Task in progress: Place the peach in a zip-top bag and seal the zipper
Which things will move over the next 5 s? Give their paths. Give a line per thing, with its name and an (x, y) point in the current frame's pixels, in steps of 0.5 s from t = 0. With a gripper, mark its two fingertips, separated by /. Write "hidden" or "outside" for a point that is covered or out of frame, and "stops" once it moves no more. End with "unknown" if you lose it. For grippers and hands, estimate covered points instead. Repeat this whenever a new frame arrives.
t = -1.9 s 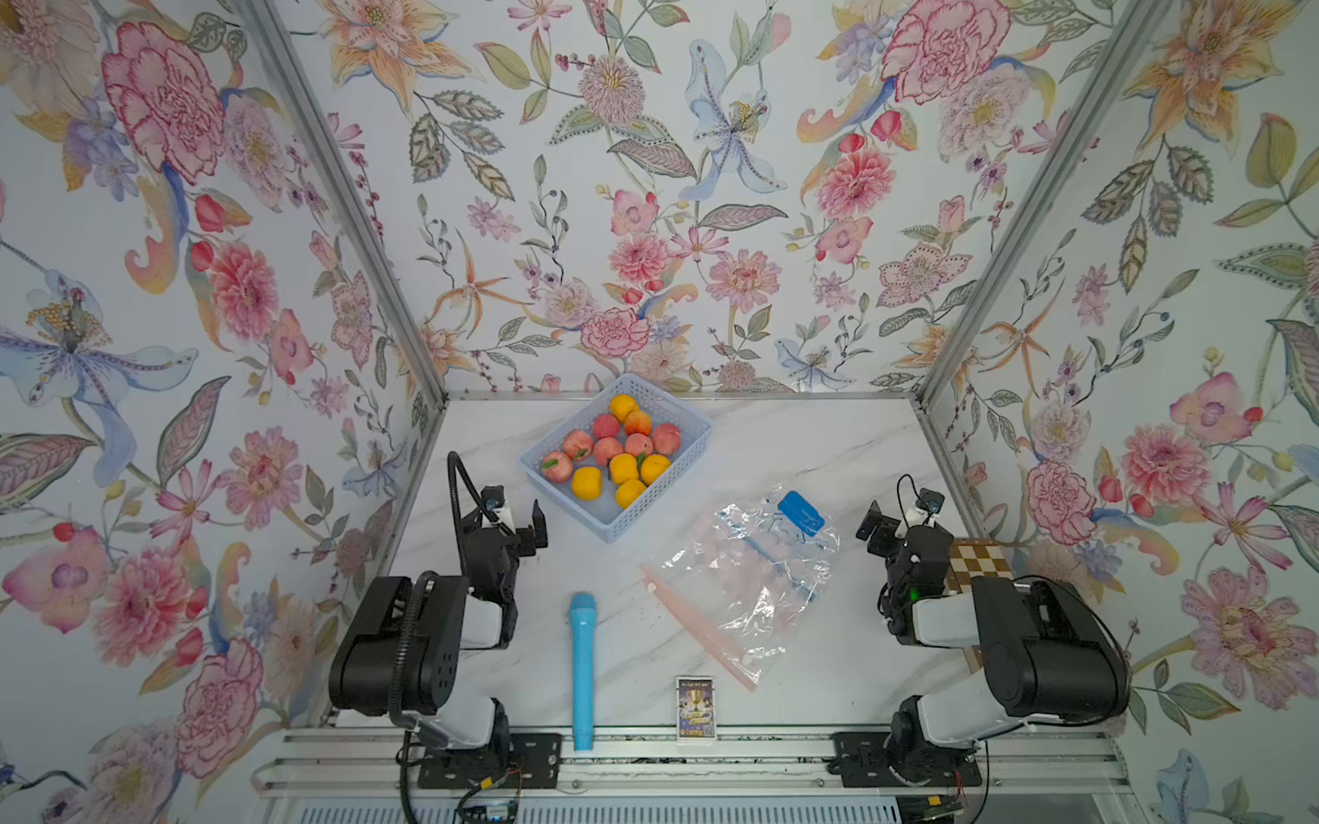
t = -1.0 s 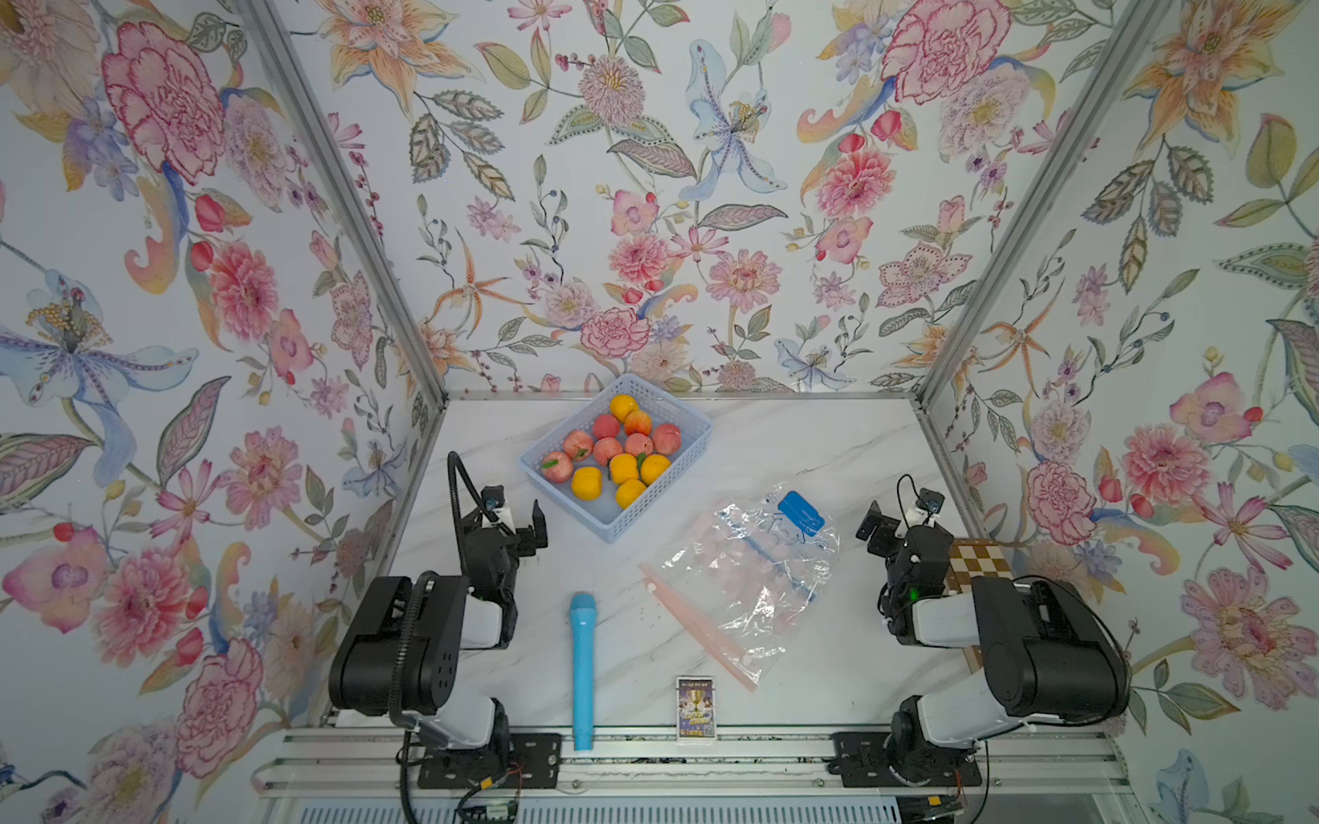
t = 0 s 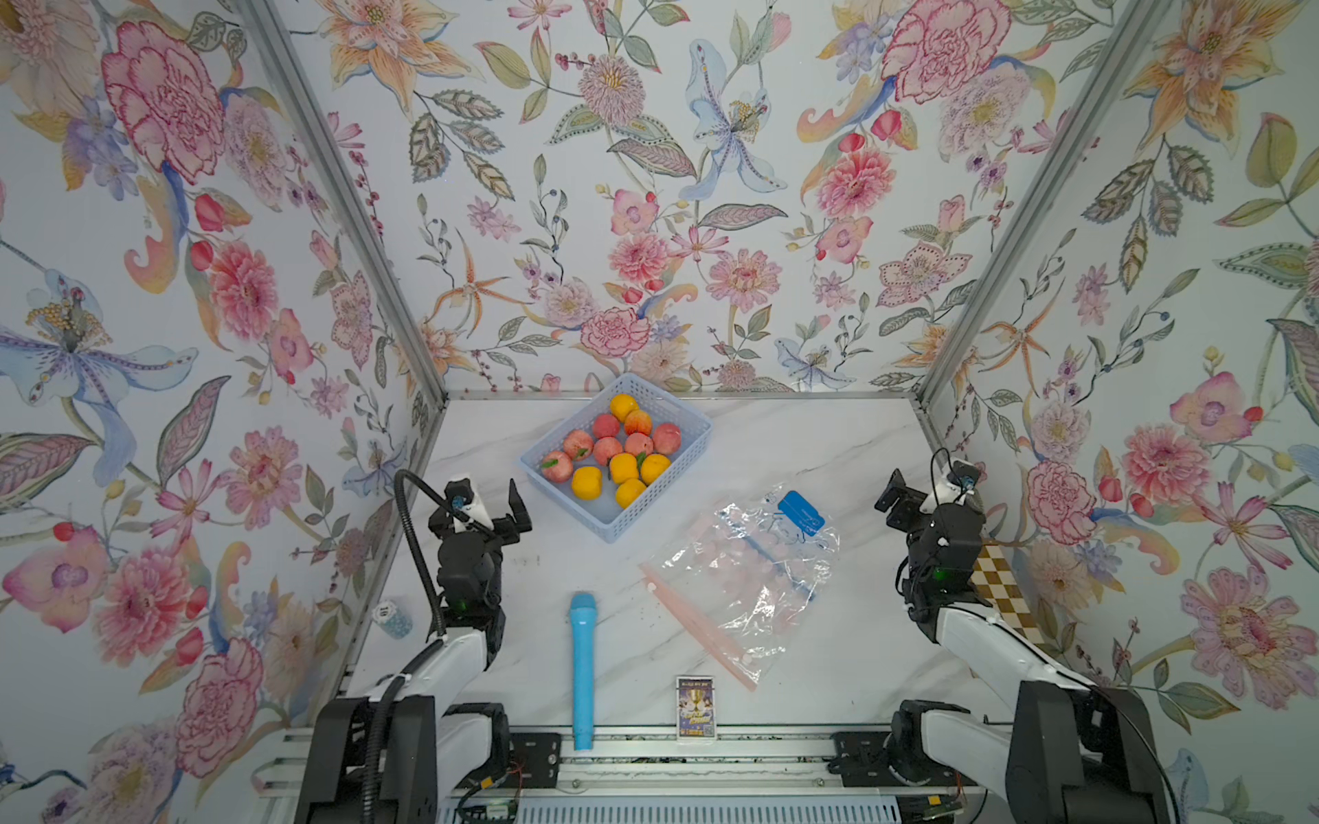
pink-dotted zip-top bag: (738, 591) (738, 591) (738, 591) (738, 591) (742, 582) (747, 549) (744, 523) (732, 516) (723, 514) stops
robot's left gripper: (455, 494)/(512, 483) (471, 484)/(521, 468) (492, 504)/(534, 482) (504, 514)/(544, 491) (501, 512)/(541, 488) (523, 510)/(565, 493) (618, 490)/(664, 489) (656, 479)/(696, 480) (665, 480)/(688, 480) (662, 486)/(672, 486) (648, 490)/(681, 490)
robot's right gripper: (895, 473)/(949, 492) (808, 472)/(861, 480) (693, 545)/(730, 535) (681, 611)/(709, 597) (697, 602)/(705, 598) (718, 549)/(719, 549) (719, 497)/(719, 497) (703, 485)/(703, 485) (705, 484)/(705, 484) (725, 469)/(725, 469) (747, 464)/(748, 464)

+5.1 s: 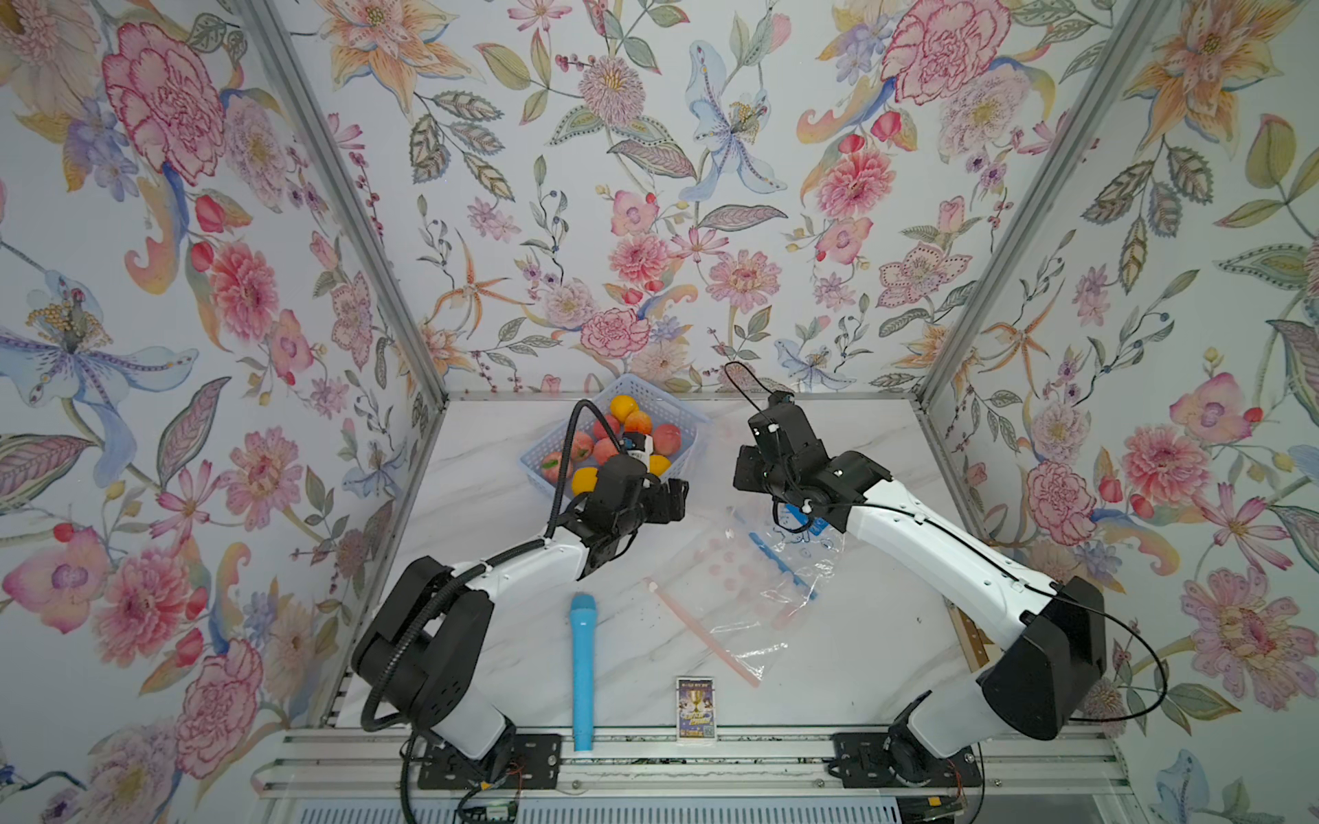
yellow peach: hidden hidden (622, 468) (622, 468) (622, 468) hidden hidden hidden (703, 468) (713, 483) (715, 488)
robot's left gripper: (646, 484)/(686, 485) (591, 453)/(637, 449) (595, 449)/(634, 449) (605, 460)/(639, 461) (609, 462)/(632, 463) (607, 448)/(630, 448) (622, 441)/(645, 437) (688, 441)/(710, 441) (679, 456)/(709, 454) (658, 445)/(698, 443) (647, 468)/(683, 464)
robot's right gripper: (749, 462)/(749, 462) (744, 459)/(744, 459) (737, 461)/(737, 461) (734, 462)/(734, 462) (733, 462)/(733, 462) (731, 464)/(732, 464) (727, 461)/(727, 461) (720, 459)/(720, 459) stops

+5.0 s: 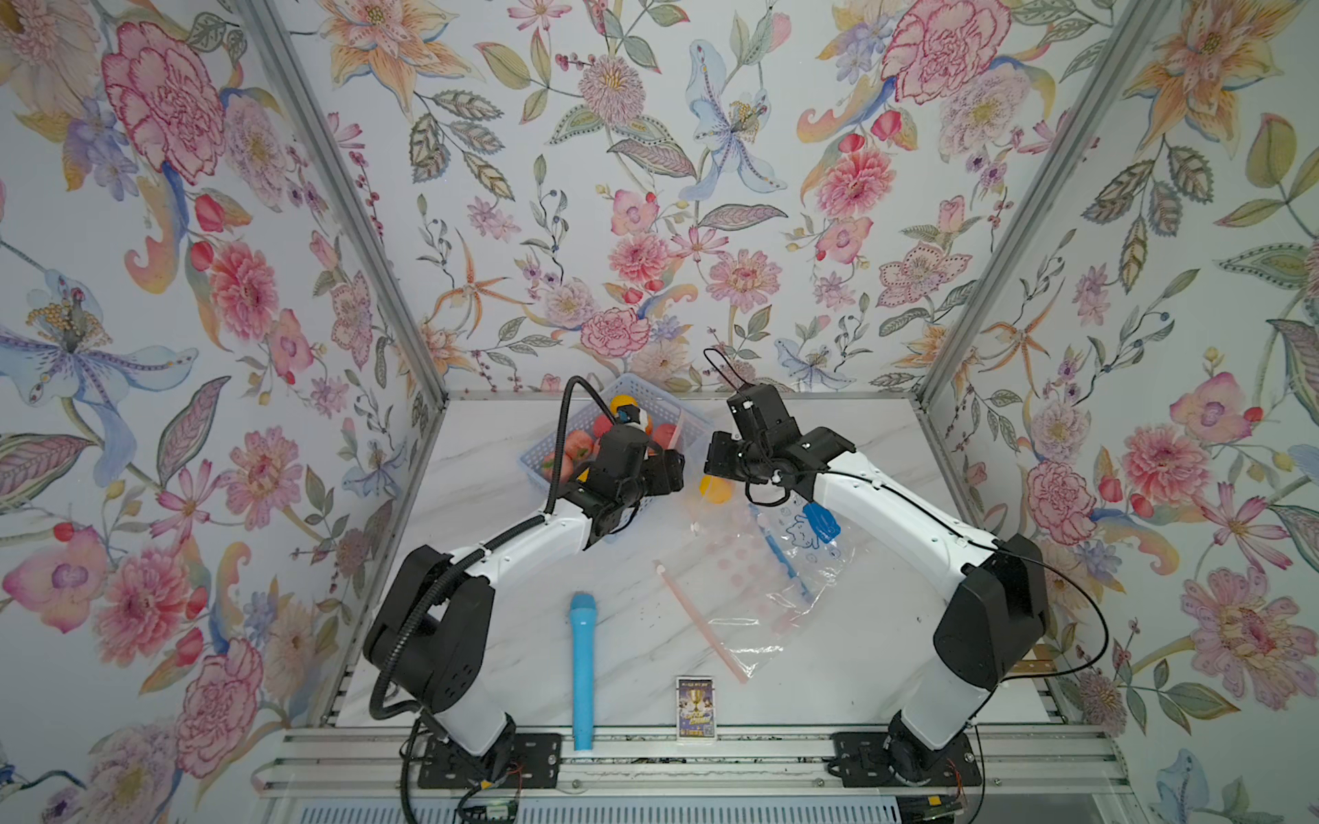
yellow peach: (715, 488) (715, 490) (713, 490) (742, 484) (734, 497) (733, 492) (727, 492) (725, 490) stops
yellow peach: (587, 486) (587, 486) (587, 486) (587, 486) (587, 486) hidden (587, 486) (587, 486) (587, 486) hidden (645, 428)
robot's left gripper: (646, 464)/(683, 460) (678, 475)/(679, 475) (687, 469)/(687, 469) (673, 476)/(677, 475) (655, 480)/(694, 476) (580, 463)/(630, 457) (566, 466)/(608, 464) (569, 475)/(608, 474) (579, 479)/(607, 479) (584, 459)/(610, 456) (629, 426)/(653, 423)
robot's right gripper: (711, 458)/(711, 458) (716, 463)/(719, 464) (707, 475)/(719, 476) (748, 456)/(748, 456) (737, 487)/(737, 487) (731, 482)/(731, 482) (726, 480)/(726, 480) (724, 479)/(724, 479) (724, 479)/(724, 479) (720, 474)/(721, 474) (715, 472)/(716, 472)

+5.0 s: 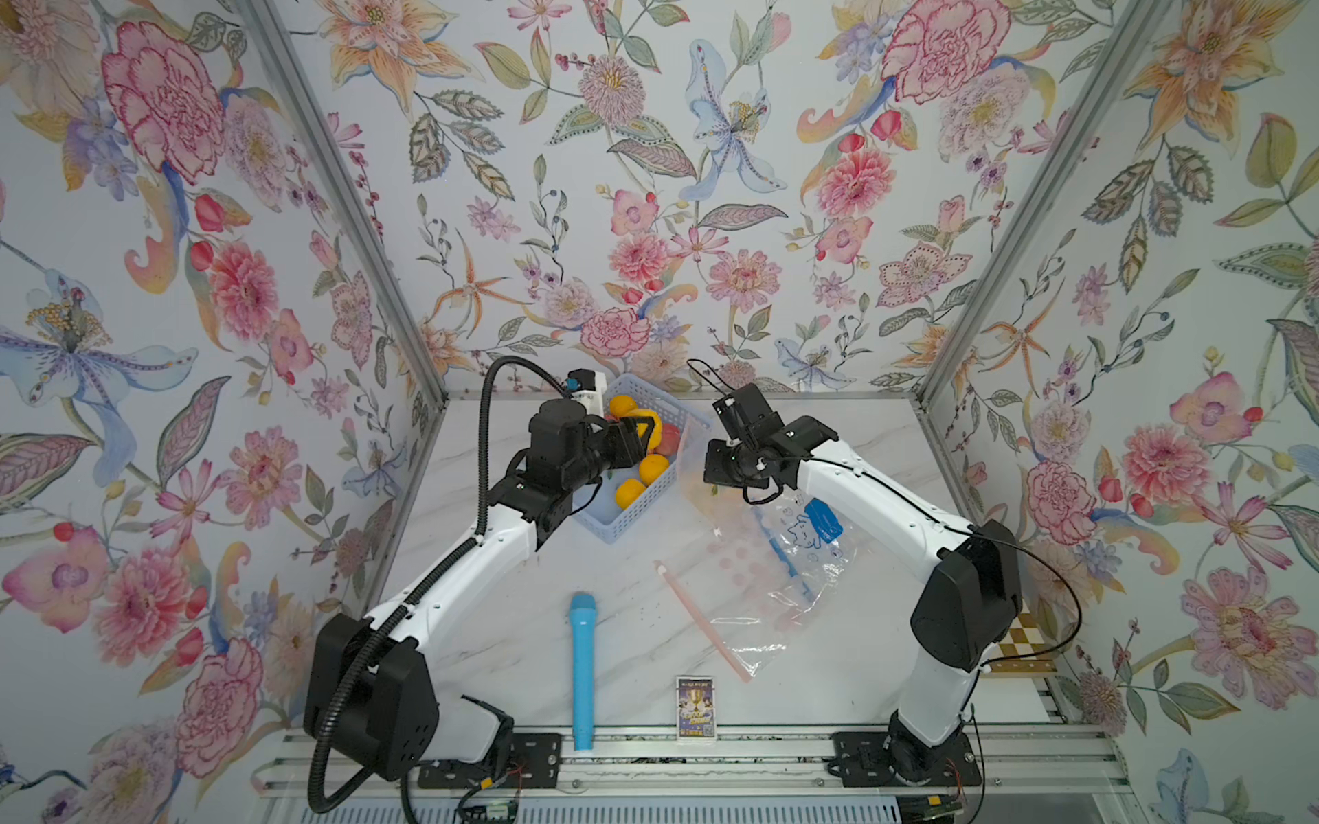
yellow peach: (719, 484) (705, 482) (717, 508) stops
yellow peach: (645, 428) (695, 447) hidden (732, 494) stops
robot's left gripper: (629, 426)/(653, 423) (679, 443)/(701, 442) (657, 462)/(697, 459) (617, 439)/(665, 436) (546, 447)/(593, 444) (536, 449)/(579, 451) (538, 455)/(578, 457) (548, 460)/(584, 461) (550, 480)/(587, 481) (557, 459)/(587, 457) (595, 431)/(626, 428)

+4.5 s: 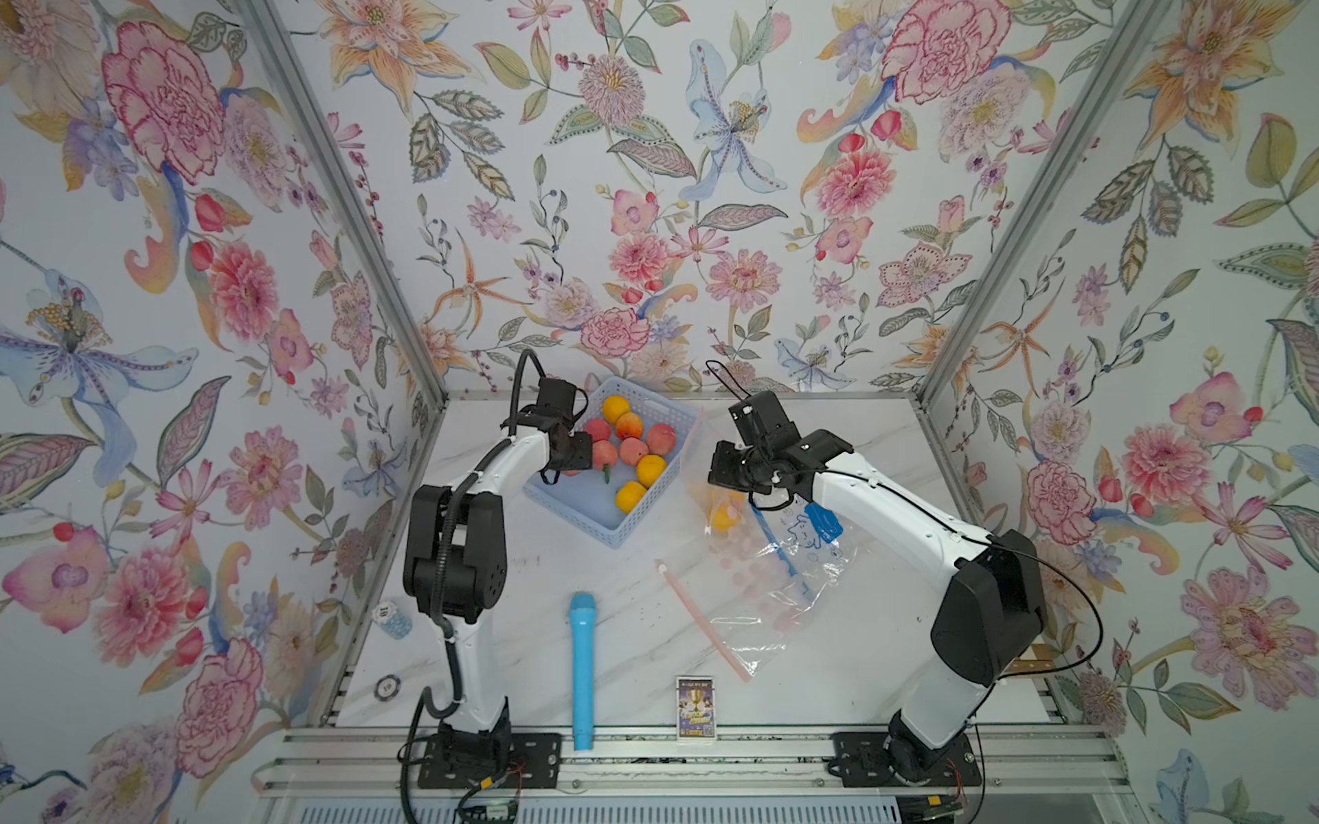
pink peach: hidden hidden hidden (701, 452) (702, 478) (707, 503) stops
robot's left gripper: (557, 459)/(587, 457) (595, 431)/(626, 428) (652, 416)/(680, 414) (689, 448)/(716, 447) (670, 467)/(709, 466) (661, 445)/(707, 445) (599, 422)/(652, 418) (555, 438)/(604, 428) (554, 450)/(594, 438) stops

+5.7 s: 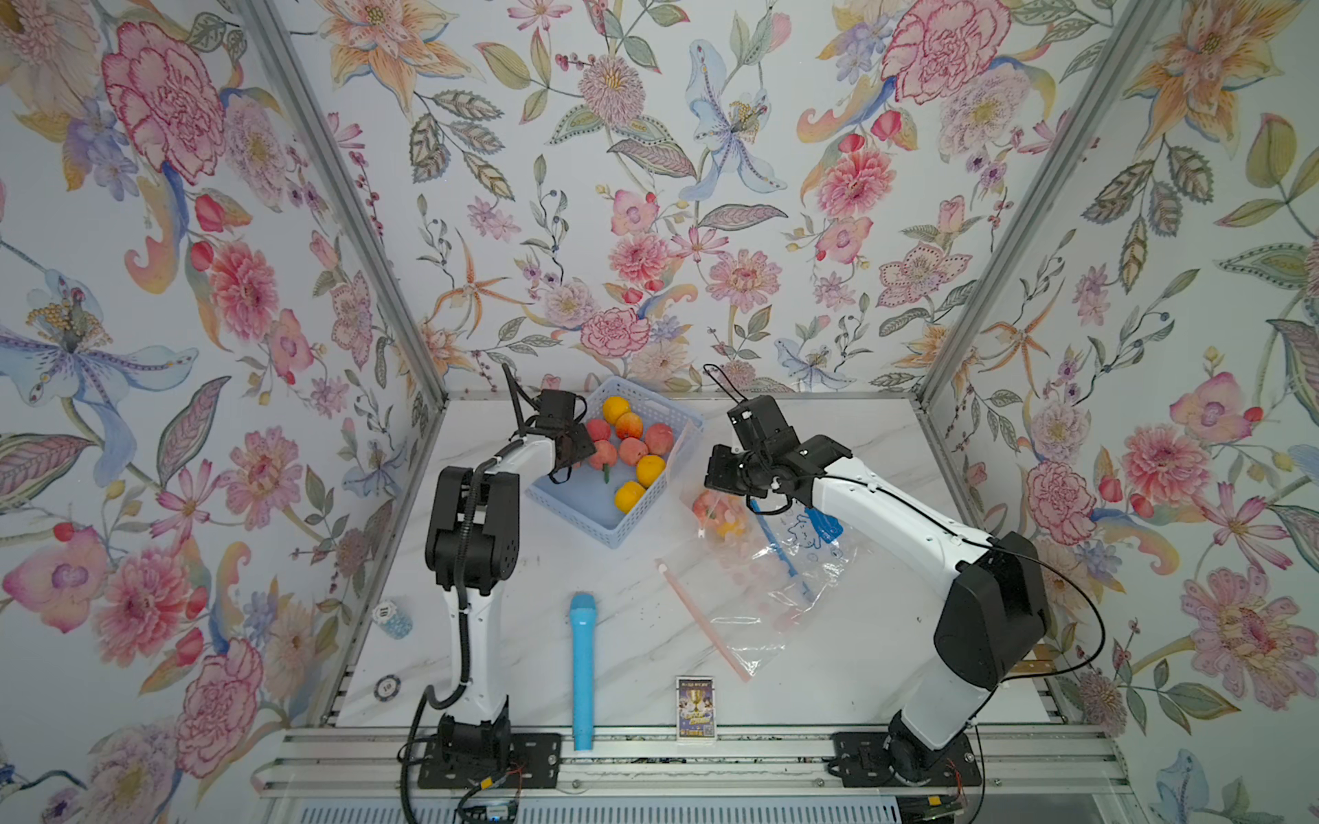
pink-dotted zip-top bag: (725, 507) (725, 507) (725, 507) (725, 507) (725, 507) (722, 502) (711, 482) (706, 474) stops
yellow peach: (730, 523) (730, 523) (730, 523) (728, 524) (723, 524) (721, 520) (713, 504) (709, 498) (707, 494) (706, 505) (705, 517)
yellow peach: (734, 505) (734, 505) (734, 505) (734, 506) (737, 513) (733, 510) (722, 494) stops
pink peach: (709, 505) (709, 505) (709, 505) (709, 505) (716, 505) (716, 500) (707, 484) (702, 477) (699, 474) (698, 483) (697, 492)
pink peach: (581, 447) hidden (635, 412) (683, 438) (695, 480) (696, 480) (693, 458) (692, 450) (690, 445) (699, 456) (709, 468)
robot's left gripper: (558, 456)/(584, 443) (553, 431)/(581, 417) (621, 406)/(651, 400) (669, 435)/(701, 437) (666, 448)/(712, 454) (651, 430)/(702, 437) (632, 468)/(680, 480) (647, 475)/(684, 491) (673, 492)/(698, 507) (684, 477)/(689, 480) (695, 469)/(695, 469)
robot's right gripper: (710, 475)/(710, 475) (710, 475)/(710, 475) (710, 475)/(710, 475) (710, 475)/(710, 475) (710, 475)/(710, 475) (711, 472)/(711, 473) (710, 451)/(711, 451) (705, 438)/(705, 438) (706, 440)/(707, 440) (706, 442)/(706, 442) (721, 430)/(728, 434)

